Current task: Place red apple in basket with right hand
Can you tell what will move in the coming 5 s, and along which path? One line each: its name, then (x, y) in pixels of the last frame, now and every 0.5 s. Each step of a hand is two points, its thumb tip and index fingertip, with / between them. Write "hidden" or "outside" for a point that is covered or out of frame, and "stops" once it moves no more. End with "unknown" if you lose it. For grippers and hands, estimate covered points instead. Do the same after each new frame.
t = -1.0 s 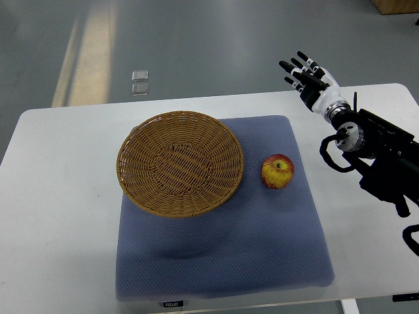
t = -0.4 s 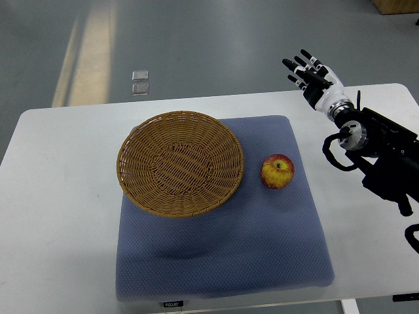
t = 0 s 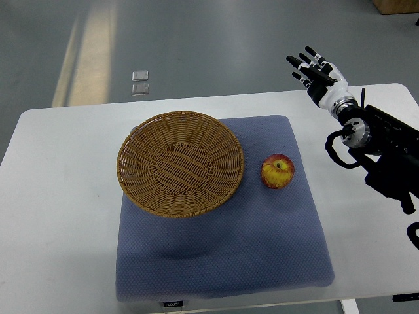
red apple: (278, 171) (278, 171) (278, 171) (278, 171) (278, 171) (278, 171) (278, 171) (278, 171) (276, 172) (273, 163) (256, 152)
white and black robot hand: (287, 58)/(306, 48) (297, 47)/(318, 37) (288, 46)/(310, 32) (283, 66)/(288, 36) (278, 86)/(265, 40) (287, 133)/(258, 89) (297, 171)/(262, 136) (288, 190)/(253, 157) (284, 187)/(255, 162) (279, 177)/(255, 154) (262, 166)/(237, 143)

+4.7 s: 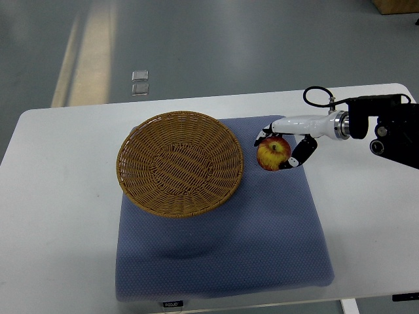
red apple: (274, 153) (244, 151) (215, 148) (191, 148) (184, 154) (180, 162) stops
white and black robot hand: (280, 167)/(255, 145) (250, 165)/(226, 142) (221, 163)/(196, 139) (197, 162)/(171, 137) (193, 169)/(164, 141) (191, 172)/(159, 140) (204, 142)/(174, 103) (219, 95)/(212, 56) (241, 61)/(255, 31) (259, 56)/(275, 42) (256, 65)/(271, 56)

